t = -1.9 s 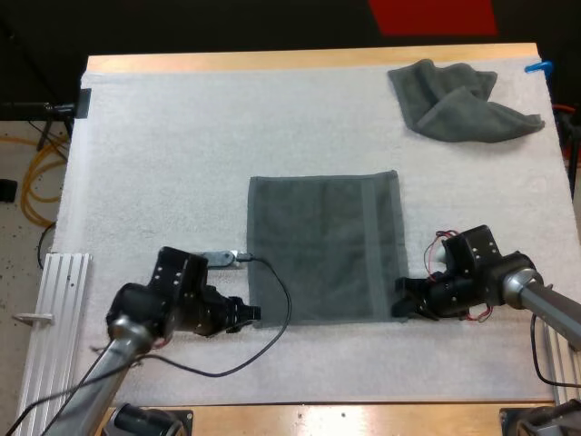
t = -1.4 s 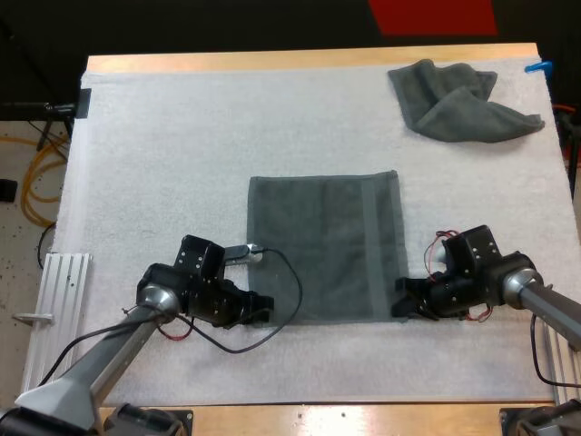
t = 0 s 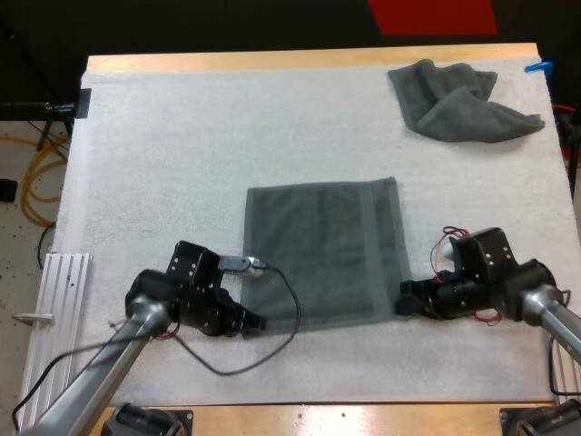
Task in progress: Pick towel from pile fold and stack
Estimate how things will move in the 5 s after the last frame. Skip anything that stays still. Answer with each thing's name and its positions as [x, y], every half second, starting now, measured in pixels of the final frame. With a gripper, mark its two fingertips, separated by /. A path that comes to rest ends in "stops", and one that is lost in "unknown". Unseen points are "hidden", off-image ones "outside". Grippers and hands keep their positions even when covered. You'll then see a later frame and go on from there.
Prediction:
gray towel with woven stripe: [325, 256] [322, 273] [321, 247] [322, 240] stops
robot's left gripper: [251, 319]/[251, 319] [255, 326]/[256, 326] [266, 266]/[267, 266] [265, 241]/[265, 241] [260, 232]/[260, 231] [255, 231]/[261, 228] [263, 204]/[272, 201] [263, 189]/[273, 189] [230, 195]/[264, 203] [204, 234]/[242, 243] [207, 248]/[243, 261]
robot's right gripper: [405, 304]/[405, 304] [392, 315]/[393, 315] [386, 256]/[387, 256] [382, 233]/[383, 233] [389, 228]/[390, 228] [379, 221]/[396, 230] [369, 195]/[394, 198] [367, 180]/[394, 176] [390, 179]/[426, 166] [429, 200]/[471, 185] [473, 196]/[516, 189]

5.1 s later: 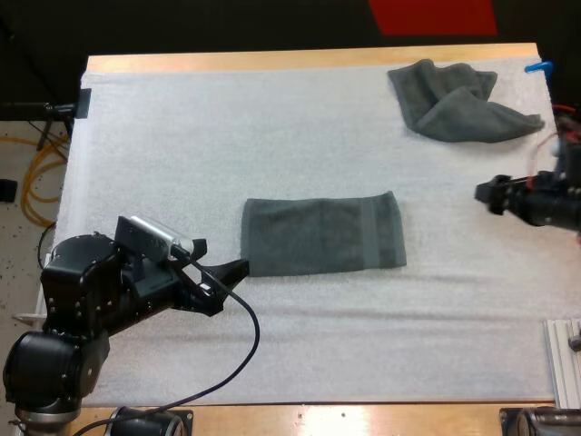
gray towel with woven stripe: [322, 235] [322, 235] [322, 235] [322, 235] [322, 235] [324, 235] [339, 235] [388, 232] [407, 231] [387, 233] [377, 235]
robot's right gripper: [484, 195]/[525, 190] [508, 202]/[540, 204] [482, 218]/[507, 222] [424, 225]/[448, 225] [378, 232]/[403, 230] [377, 234]/[394, 233] [406, 228]/[408, 228] [464, 219]/[465, 219] [477, 219]/[478, 218] [408, 220]/[409, 220] [377, 225]/[378, 225]

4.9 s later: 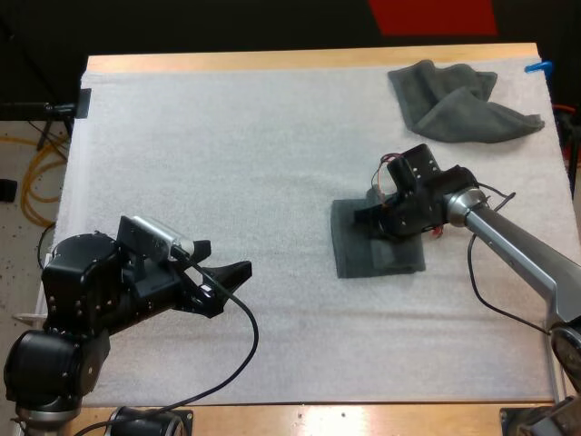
gray towel with woven stripe: [379, 235] [373, 235] [370, 236] stops
robot's left gripper: [212, 251]/[246, 265] [212, 251]/[246, 265] [212, 252]/[246, 265] [212, 255]/[246, 267] [212, 255]/[246, 268] [212, 255]/[246, 268] [212, 254]/[247, 267] [214, 250]/[248, 261] [214, 250]/[248, 260] [259, 222]/[291, 221] [315, 236]/[350, 226]
robot's right gripper: [379, 227]/[380, 227] [368, 233]/[369, 233] [358, 232]/[359, 231] [339, 217]/[365, 209] [308, 234]/[332, 223] [299, 253]/[324, 243] [300, 221]/[325, 202] [353, 216]/[385, 188] [421, 269]/[457, 239] stops

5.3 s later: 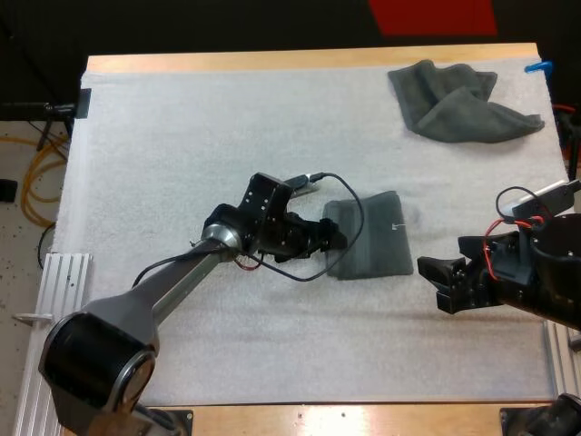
gray towel with woven stripe: [366, 236] [366, 236] [367, 236] [370, 236] [373, 237] [365, 242] [307, 236] [187, 222] [139, 210] stops
robot's left gripper: [322, 250]/[355, 236] [323, 255]/[355, 238] [328, 256]/[362, 240] [356, 261]/[390, 246] [370, 260]/[388, 253] [376, 260]/[379, 259] [304, 235]/[307, 235] [174, 224]/[177, 224] [127, 212]/[130, 211] [120, 205]/[132, 204] [95, 186]/[118, 185]

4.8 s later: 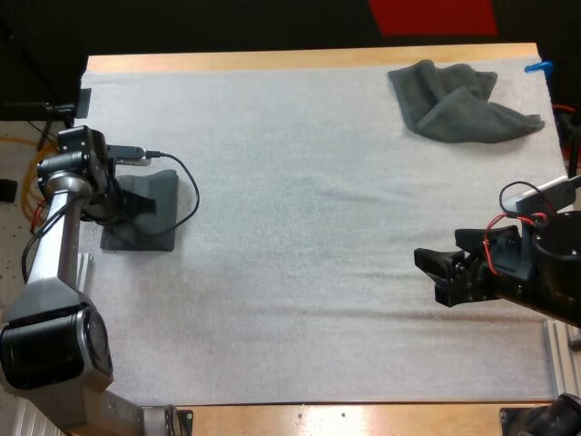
robot's left gripper: [105, 201]/[128, 199] [95, 172]/[118, 170] [103, 202]/[148, 198] [125, 227]/[167, 221] [113, 171]/[155, 163] [133, 188]/[172, 179] [115, 131]/[160, 126] [139, 112]/[190, 117] [140, 119]/[190, 125] [105, 134]/[165, 144] [86, 226]/[152, 239]
robot's right gripper: [416, 257]/[453, 227] [410, 252]/[445, 220] [405, 253]/[440, 221] [401, 247]/[434, 214] [400, 247]/[433, 213] [400, 246]/[434, 214] [396, 245]/[430, 213] [422, 165]/[461, 144] [560, 133]/outside [524, 161]/[576, 139] [548, 201]/outside

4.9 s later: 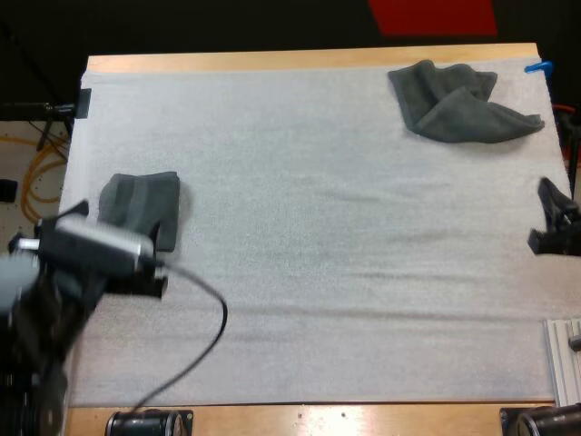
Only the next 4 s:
robot's left gripper: [90, 208]/[154, 221] [69, 287]/[139, 298] [93, 334]/[156, 344] [93, 321]/[156, 331] [109, 305]/[168, 314] [122, 305]/[177, 314] stops
robot's right gripper: [541, 188]/outside [574, 268]/outside outside outside [551, 297]/outside [526, 303]/[578, 290] [521, 309]/[571, 294] [529, 306]/outside [536, 304]/outside

